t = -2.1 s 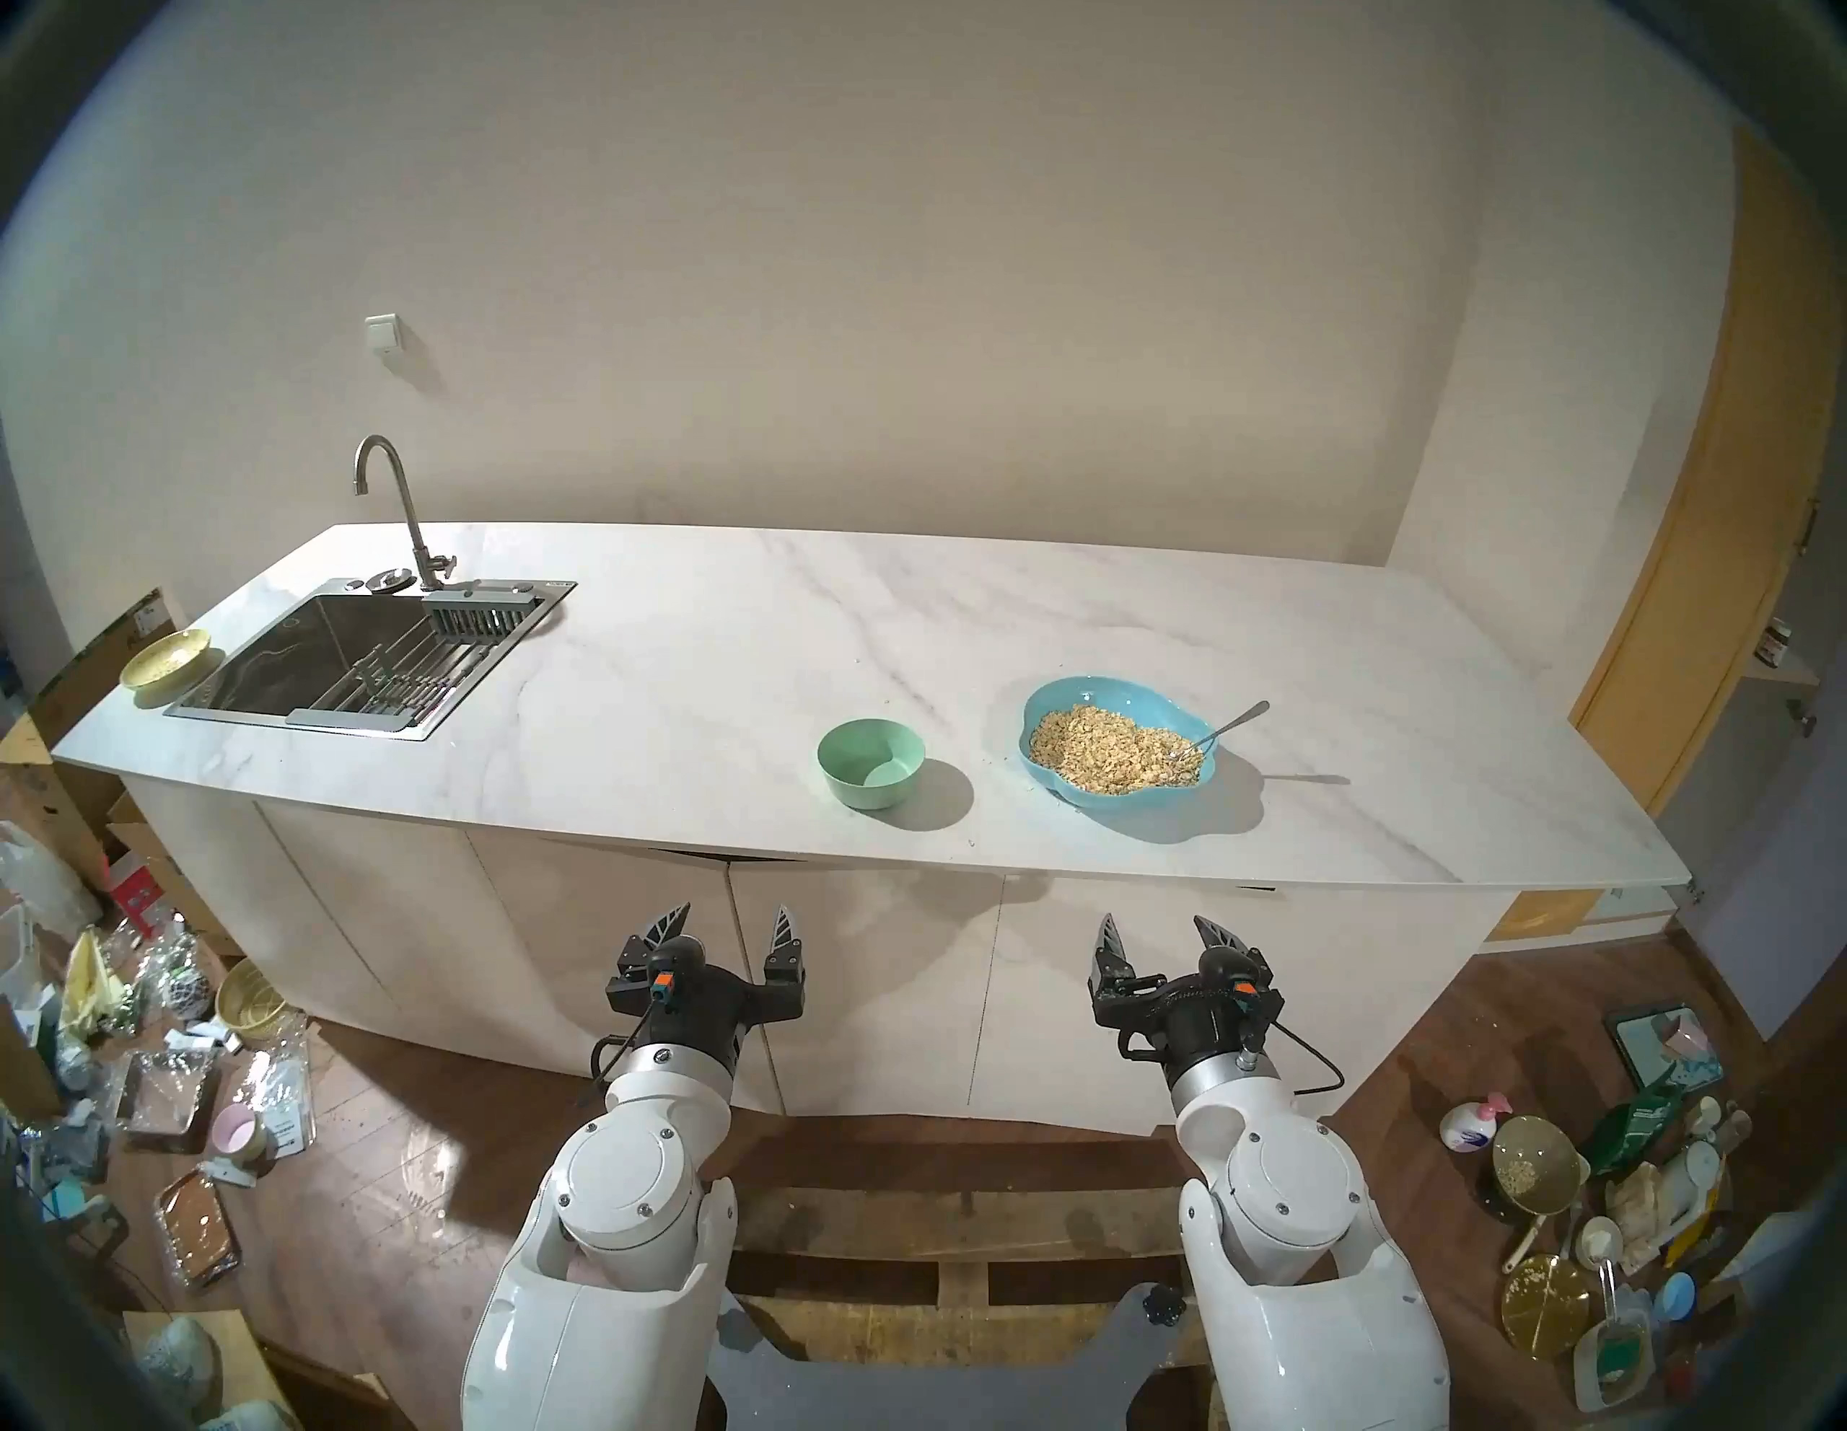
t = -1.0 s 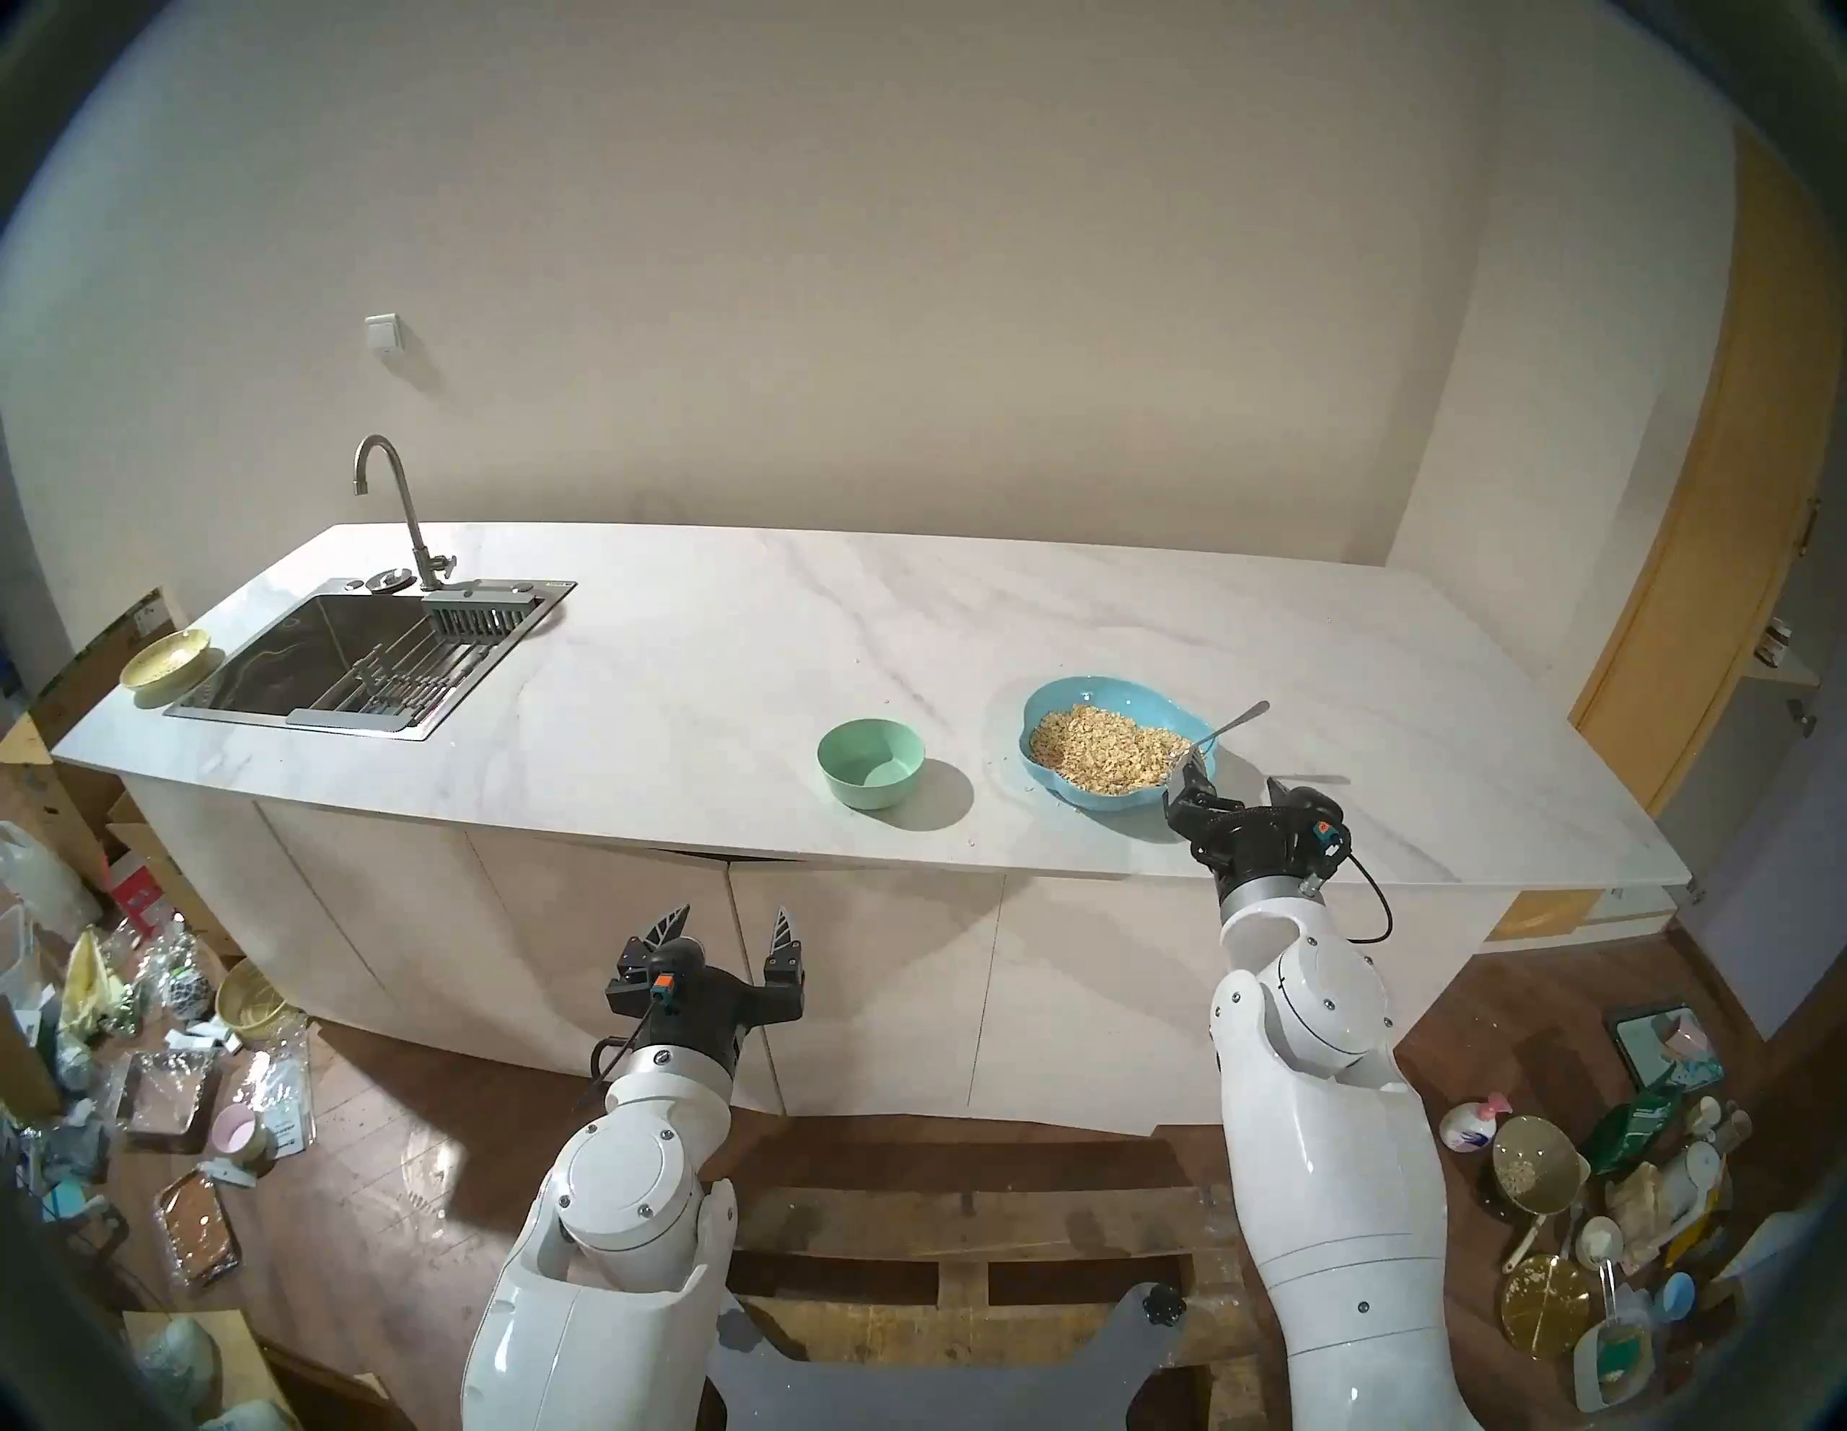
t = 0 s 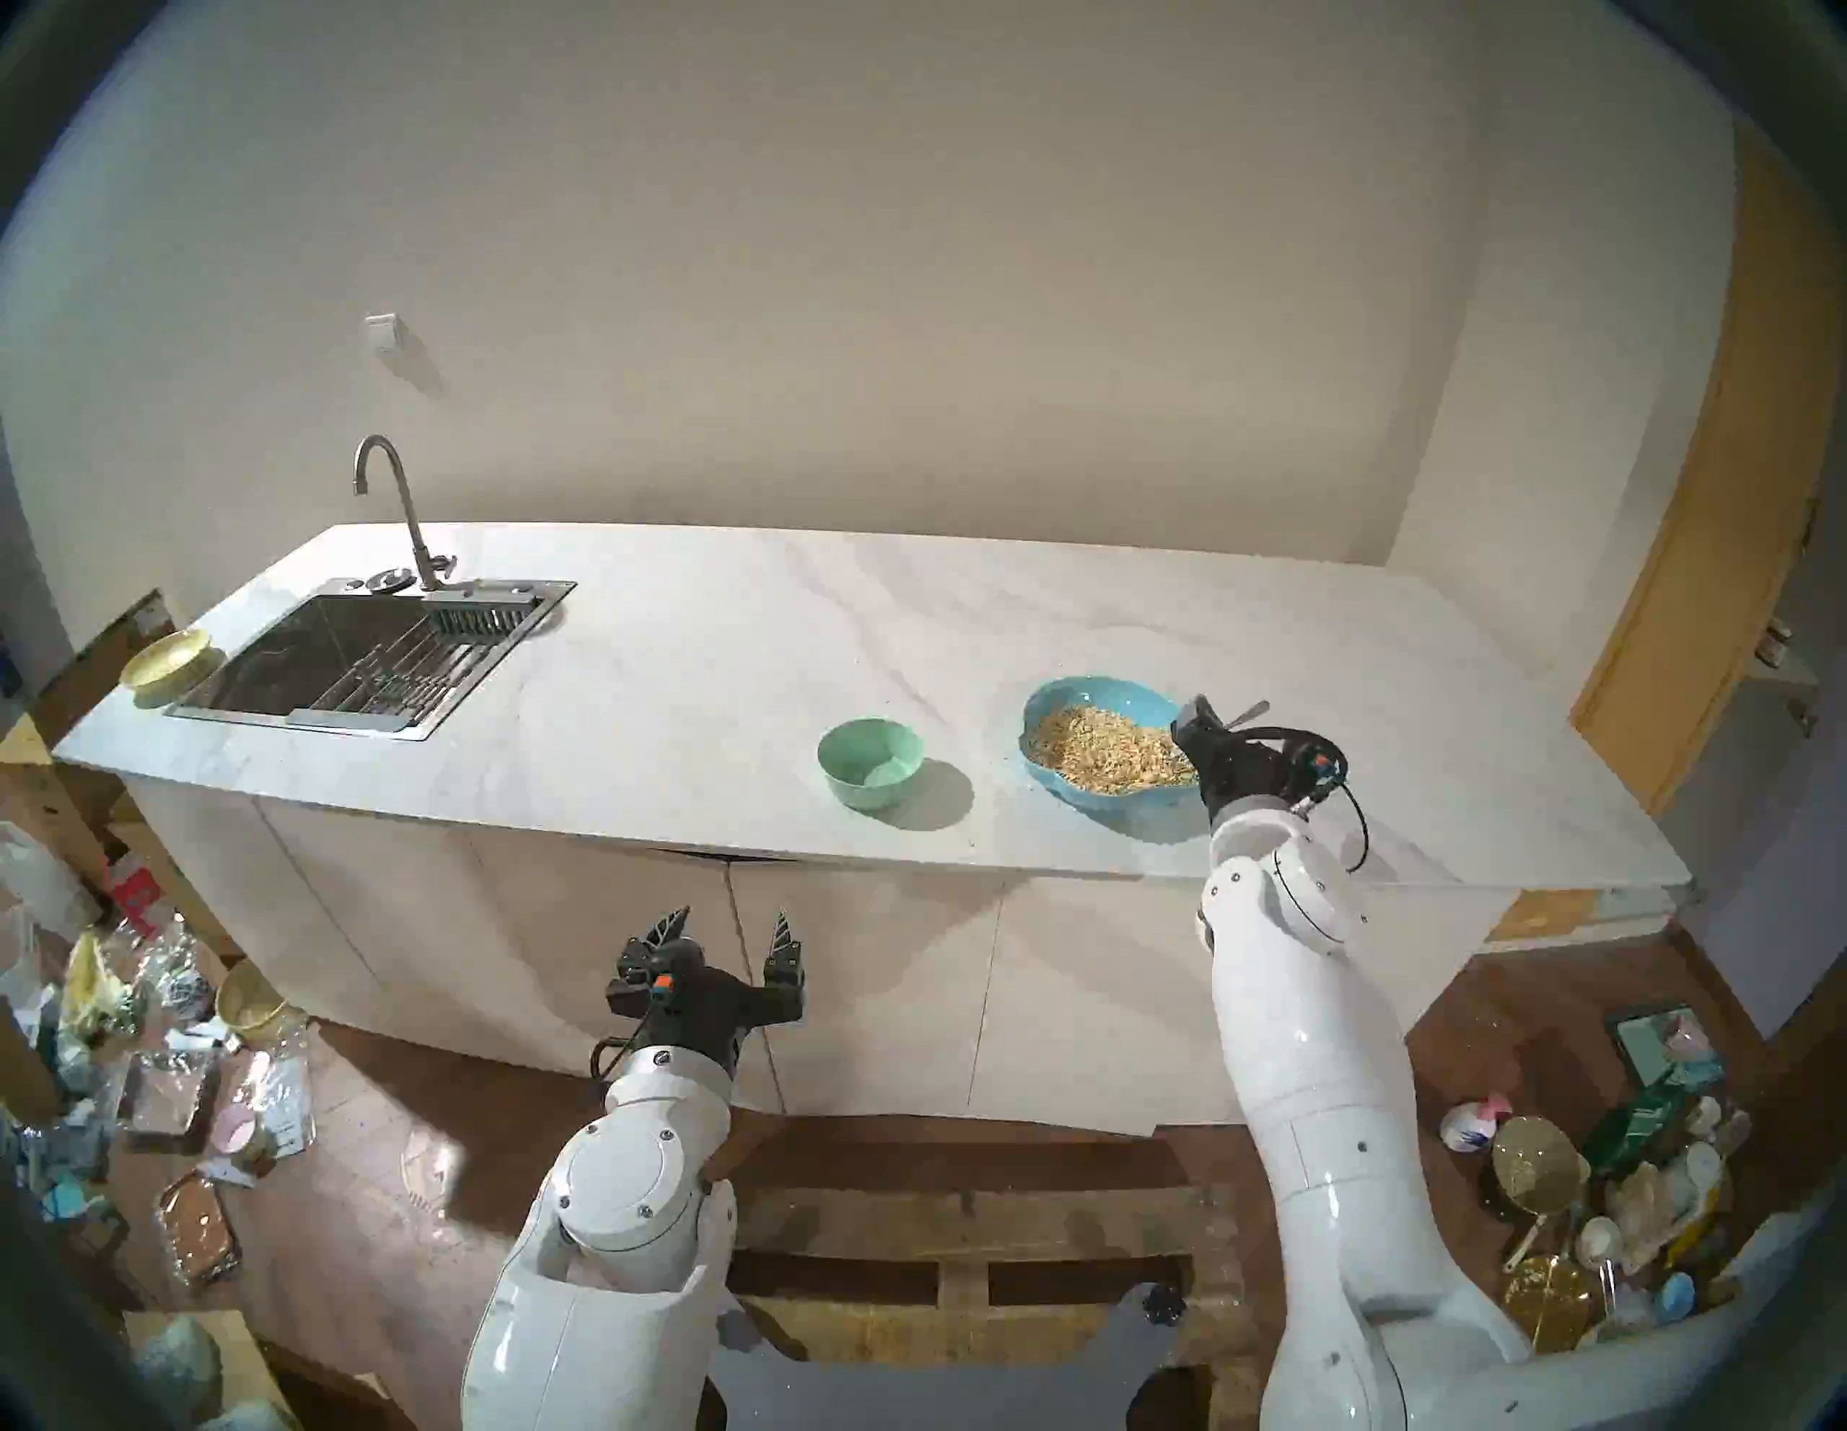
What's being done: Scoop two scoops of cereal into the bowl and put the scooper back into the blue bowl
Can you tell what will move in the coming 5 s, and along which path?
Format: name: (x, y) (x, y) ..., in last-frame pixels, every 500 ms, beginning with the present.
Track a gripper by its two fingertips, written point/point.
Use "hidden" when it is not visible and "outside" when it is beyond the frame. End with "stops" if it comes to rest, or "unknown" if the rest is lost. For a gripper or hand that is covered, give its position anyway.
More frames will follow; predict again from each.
robot's right gripper: (1252, 752)/(1198, 707) (1240, 717)/(1184, 677) (1256, 730)/(1200, 692) (1259, 738)/(1205, 704) (1274, 707)/(1220, 673) (1277, 718)/(1225, 684) (1282, 721)/(1232, 685) (1279, 729)/(1232, 690) (1270, 733)/(1226, 692) (1251, 713)/(1250, 711) (1245, 705)/(1244, 703)

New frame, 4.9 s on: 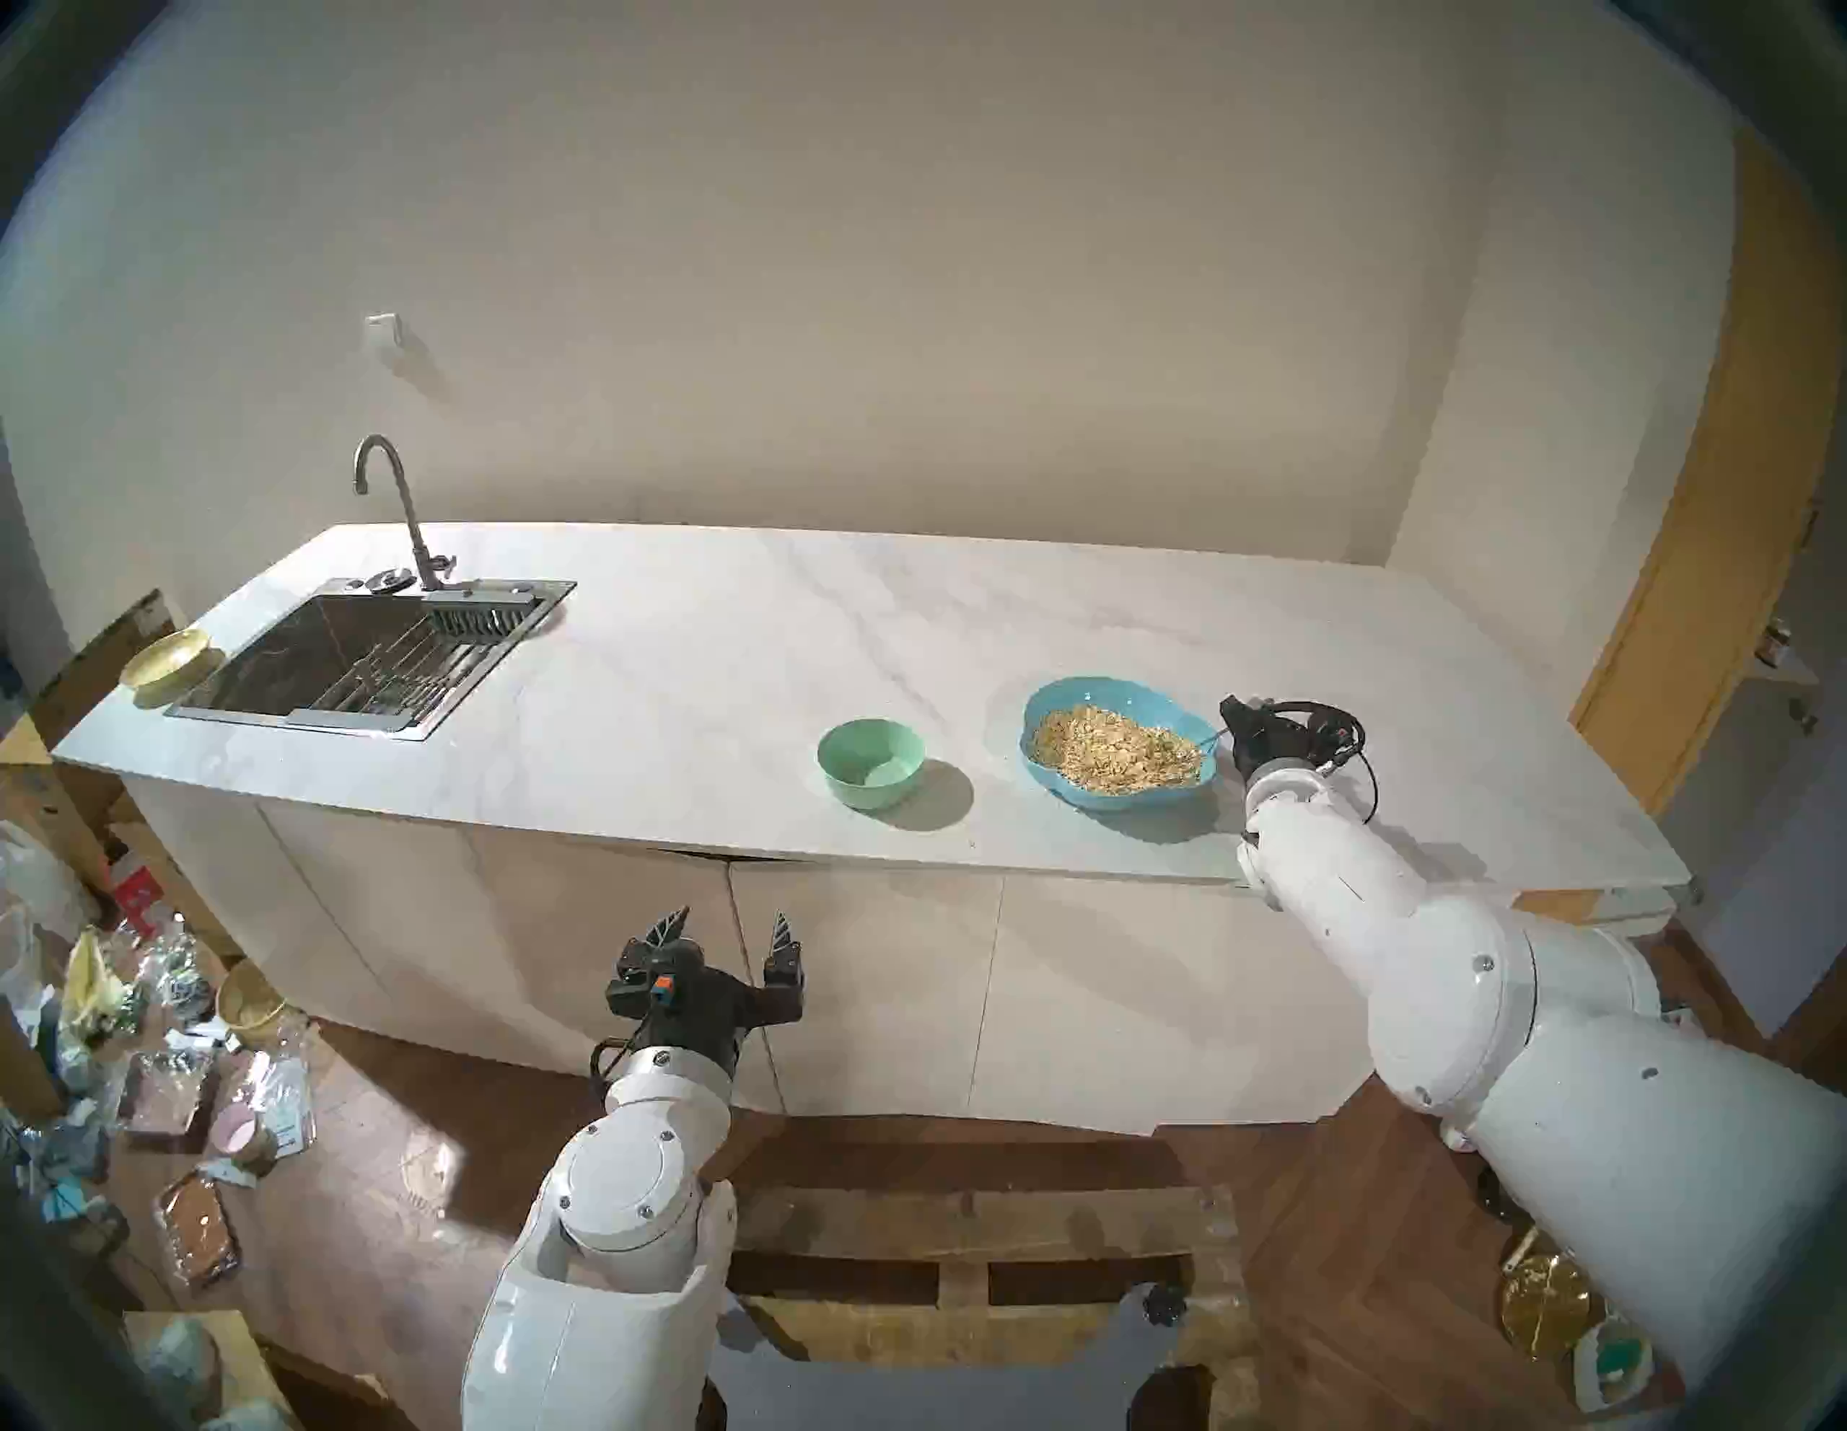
metal spoon: (1201, 741) (1174, 741) (1166, 748) (1166, 757) (1168, 754) (1169, 749) (1169, 742) (1169, 726) (1165, 707) (1145, 690) (1115, 671)
robot's right gripper: (1253, 709)/(1251, 708) (1218, 698)/(1216, 696) (1208, 708)/(1206, 707) (1212, 735)/(1210, 733) (1212, 737)/(1211, 735) (1210, 731)/(1208, 729) (1209, 722)/(1208, 720) (1210, 700)/(1209, 698) (1210, 679)/(1209, 677) (1193, 668)/(1191, 666) (1166, 638)/(1165, 636)

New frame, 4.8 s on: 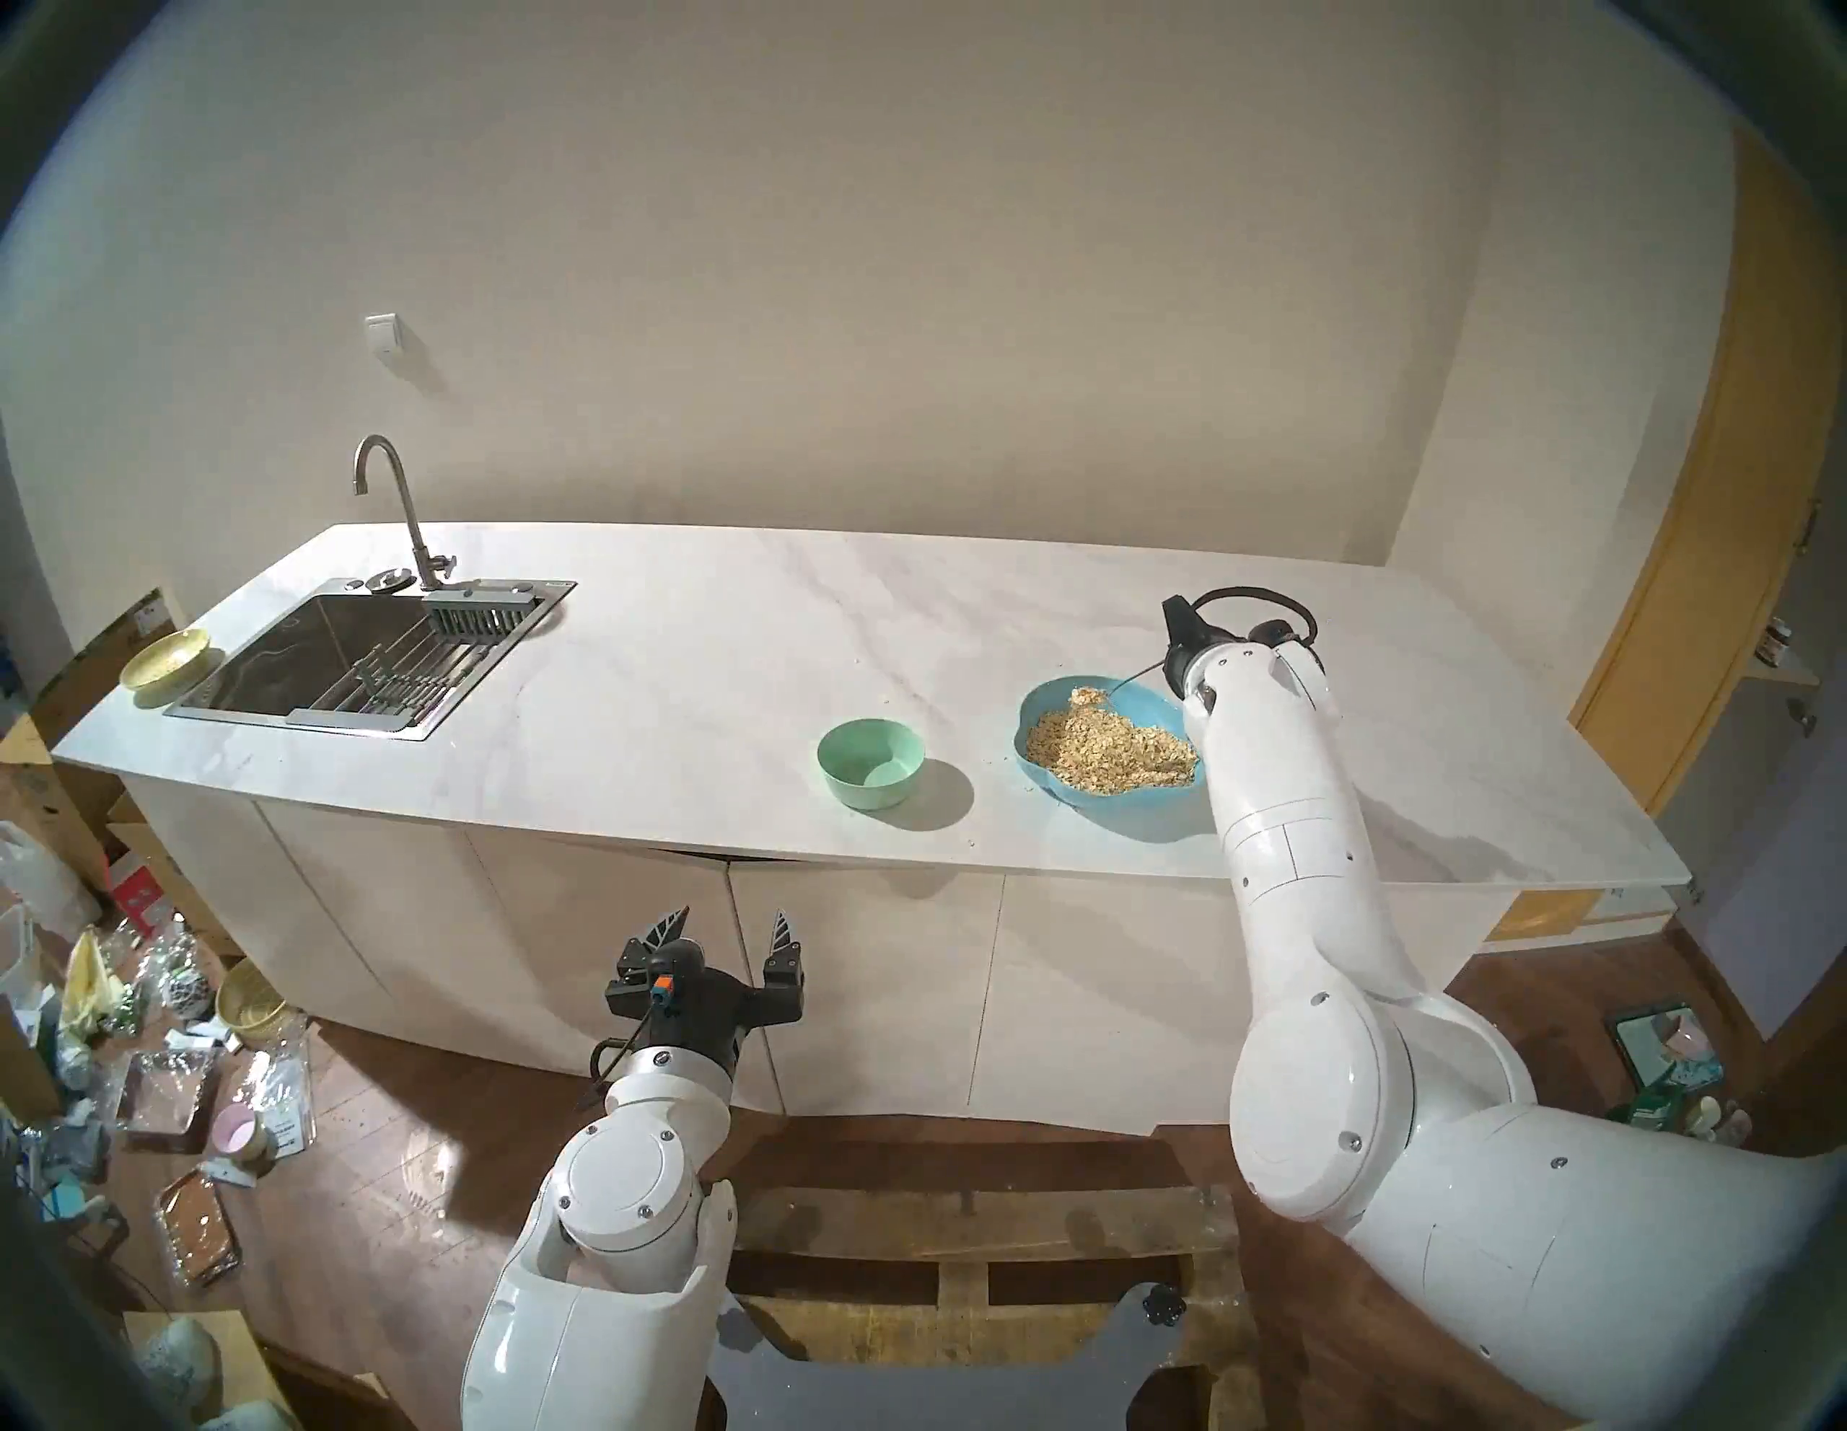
metal spoon: (1131, 678) (1091, 661) (1045, 666) (1007, 676) (968, 685) (935, 692) (922, 690) (908, 688) (897, 693) (919, 685) (1019, 655)
robot's right gripper: (1178, 655)/(1177, 653) (1137, 638)/(1135, 635) (1088, 642)/(1087, 640) (1040, 648)/(1039, 645) (998, 654)/(997, 651) (970, 658)/(968, 656) (951, 661)/(949, 659) (948, 641)/(946, 639) (919, 612)/(916, 611) (915, 612)/(912, 611) (1049, 559)/(1047, 558)

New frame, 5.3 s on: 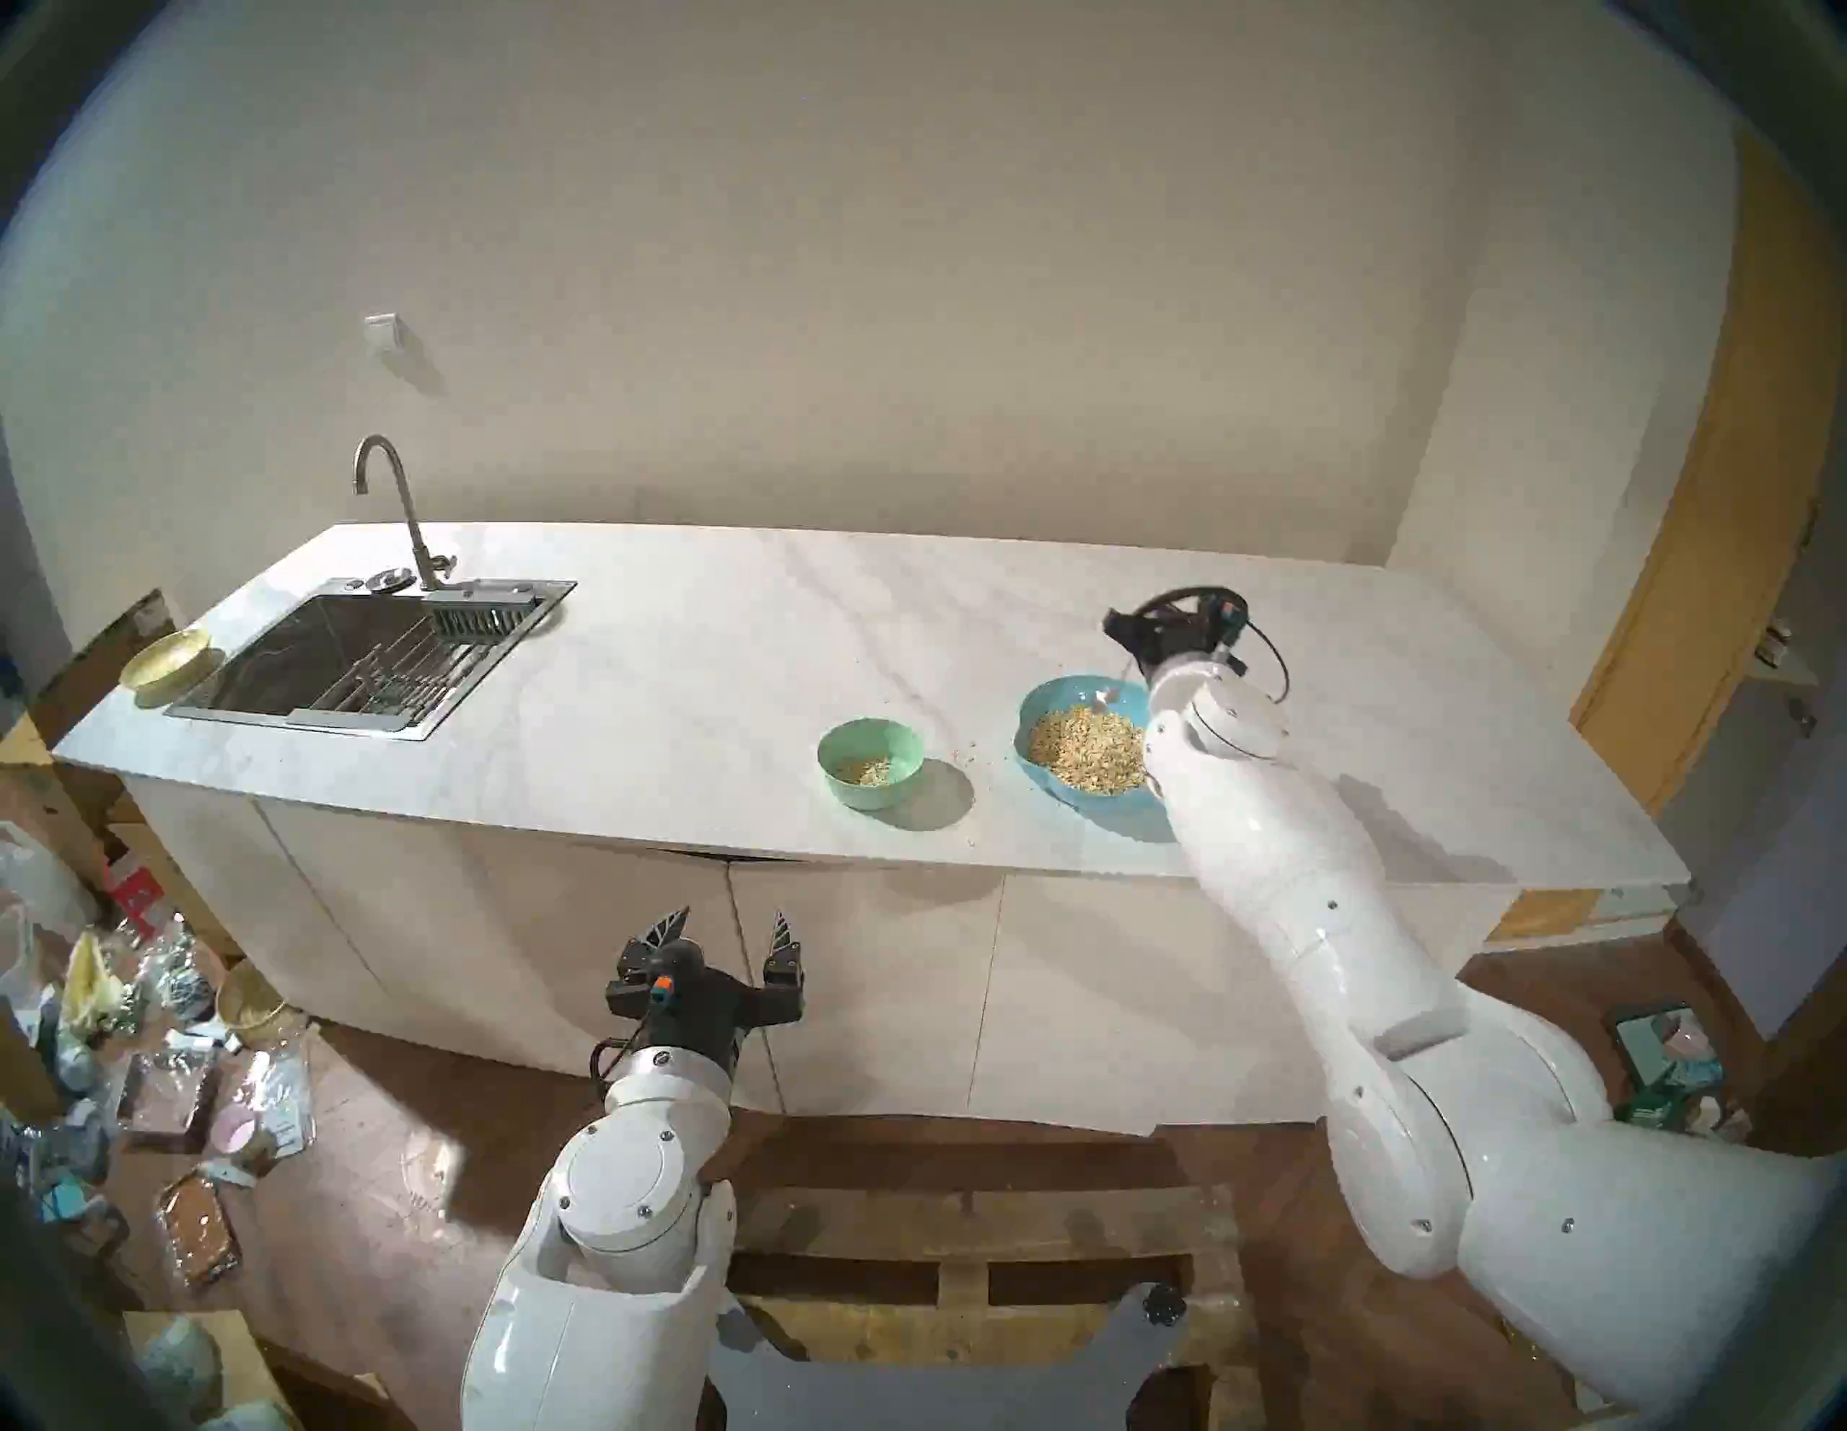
metal spoon: (1120, 672) (1134, 692) (1146, 707) (1145, 707) (1139, 713) (1133, 728) stops
robot's right gripper: (1153, 604)/(1151, 602) (1184, 650)/(1181, 649) (1181, 651)/(1178, 650) (1179, 643)/(1177, 642) (1173, 657)/(1171, 656) (1166, 681)/(1164, 680) (1161, 687)/(1159, 685) (1152, 698)/(1150, 697) (1148, 708)/(1146, 707) (1148, 720)/(1146, 718) (1159, 705)/(1158, 703)

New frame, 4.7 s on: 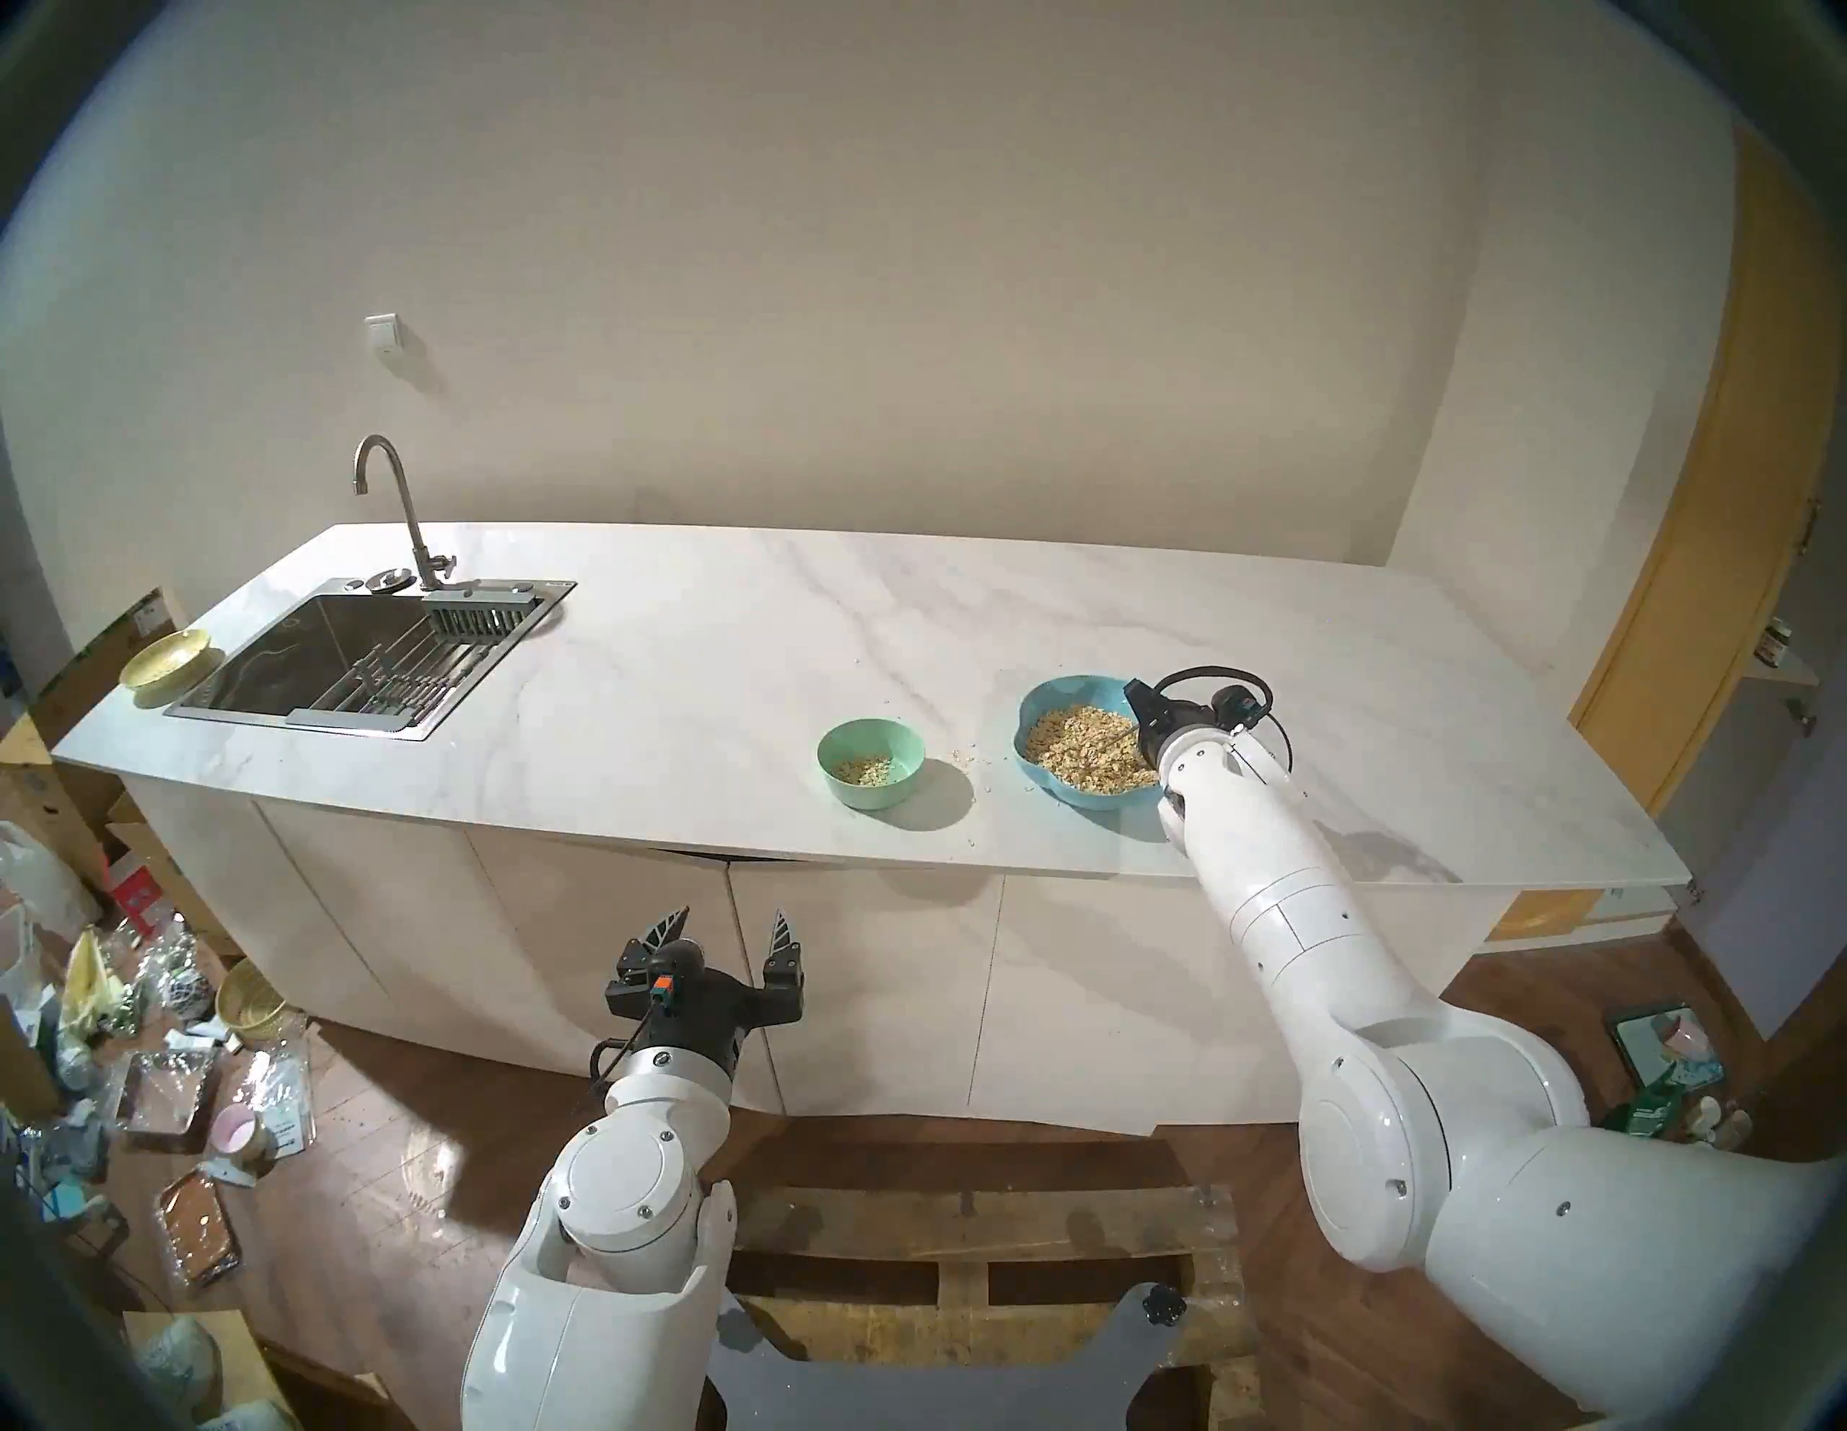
metal spoon: (1123, 733) (1126, 727) (1130, 721) (1130, 715) (1127, 709) (1120, 702) (1092, 694) (1055, 695) (1013, 698) (968, 697) (924, 696)
robot's right gripper: (1149, 718)/(1147, 715) (1162, 699)/(1161, 697) (1164, 699)/(1163, 697) (1164, 699)/(1162, 697) (1173, 695)/(1171, 693) (1161, 683)/(1160, 681) (1132, 673)/(1131, 670) (1103, 671)/(1102, 669) (1053, 679)/(1052, 677) (1003, 680)/(1001, 678) (965, 662)/(963, 660)

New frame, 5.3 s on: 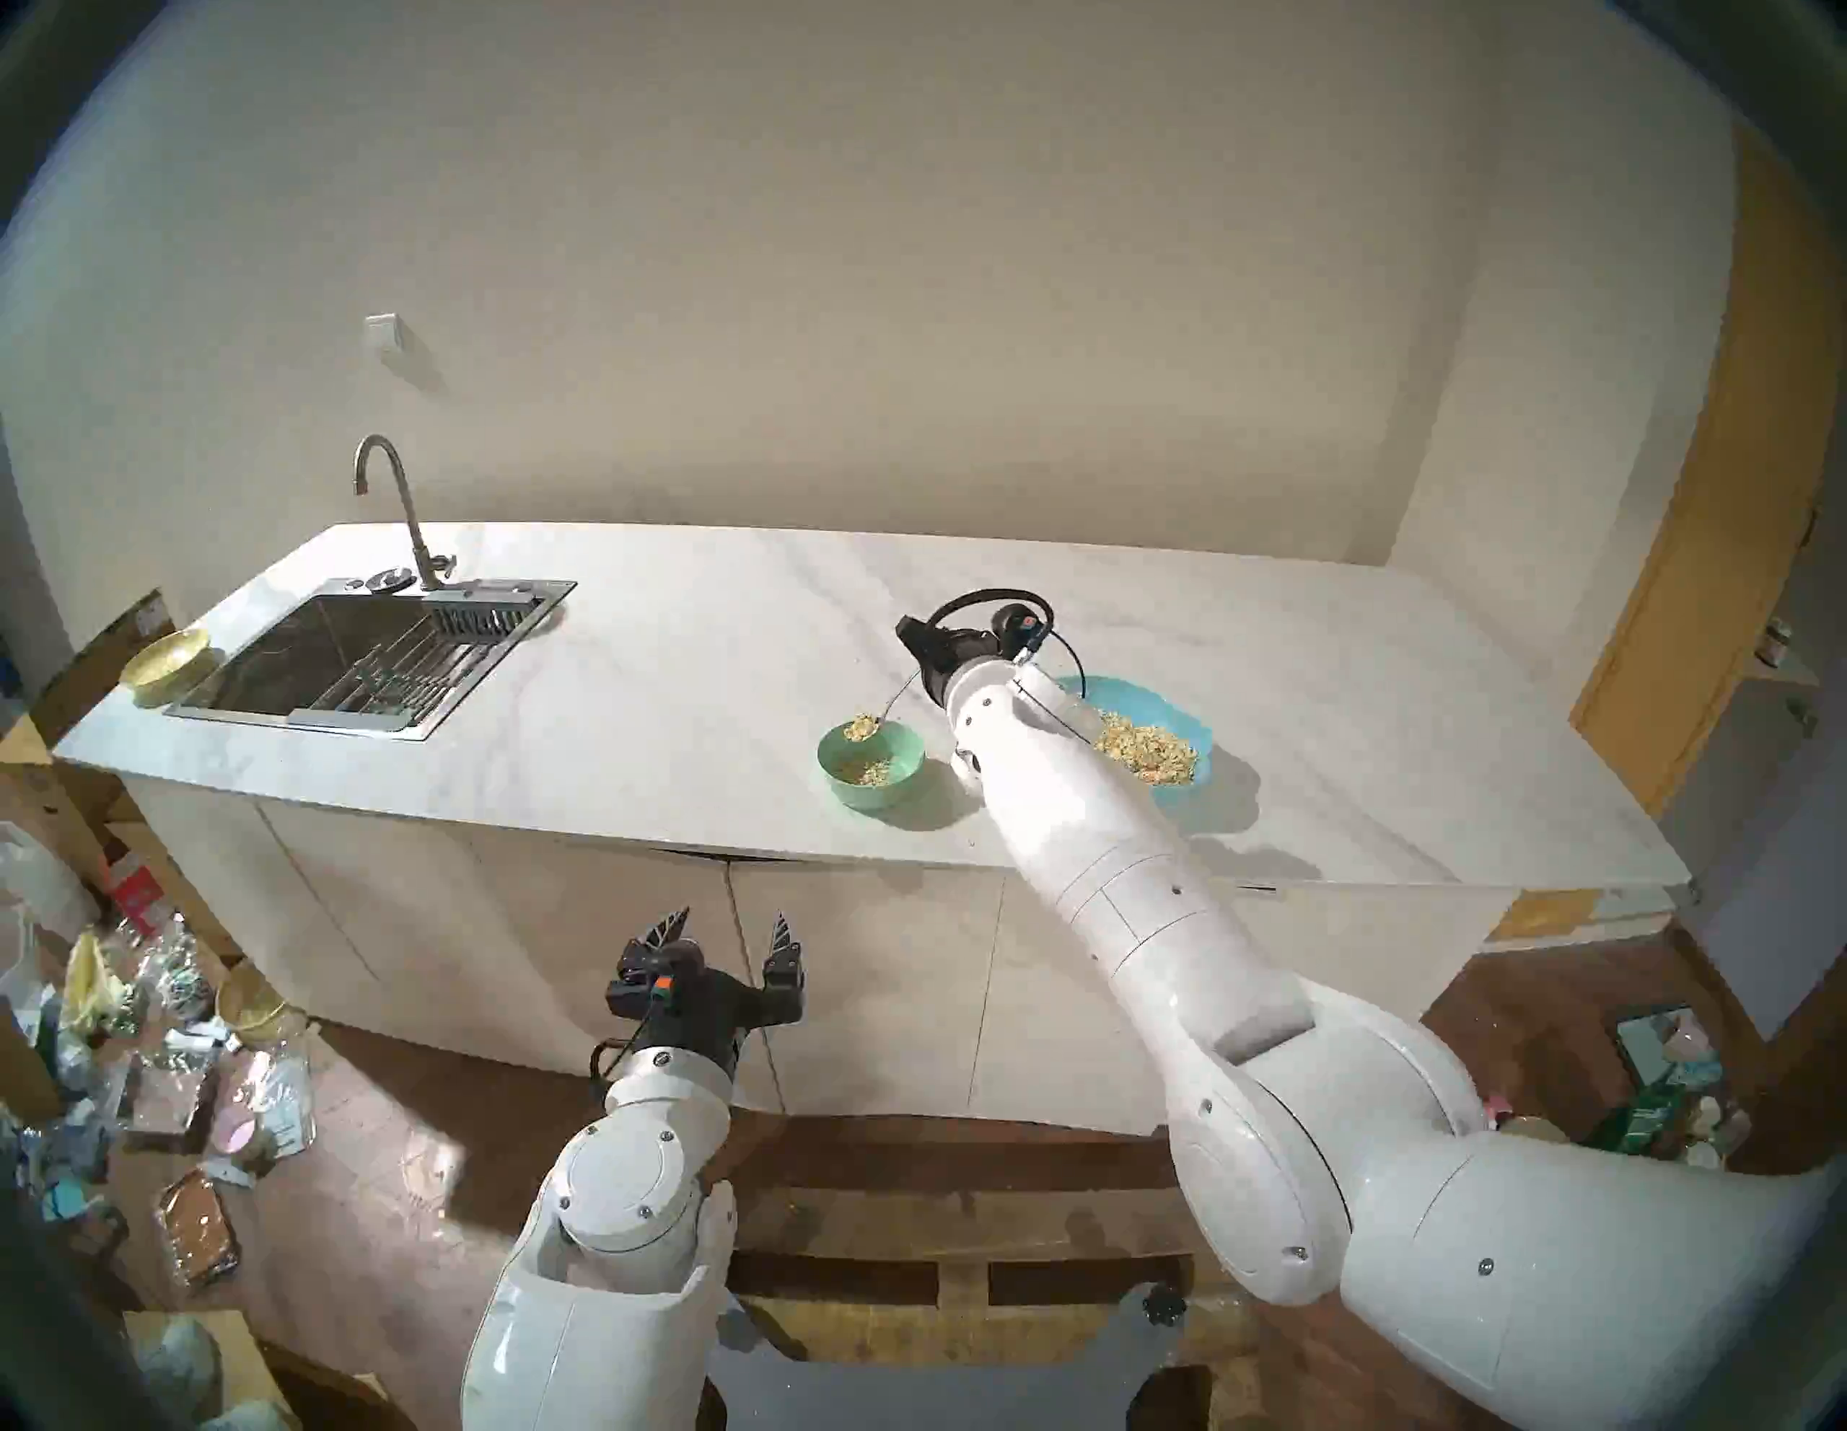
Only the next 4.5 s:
metal spoon: (897, 695) (899, 706) (915, 698) (1030, 672) (1166, 678) (1161, 705) (1155, 733) (1151, 750) stops
robot's right gripper: (929, 647)/(927, 646) (916, 639)/(914, 638) (916, 633)/(913, 633) (1062, 620)/(1060, 618) (1245, 661)/(1243, 660) (1195, 682)/(1193, 680) (1216, 692)/(1182, 664) (1237, 584)/(1165, 578) (1344, 534)/(1258, 532) (1351, 666)/(1263, 663)

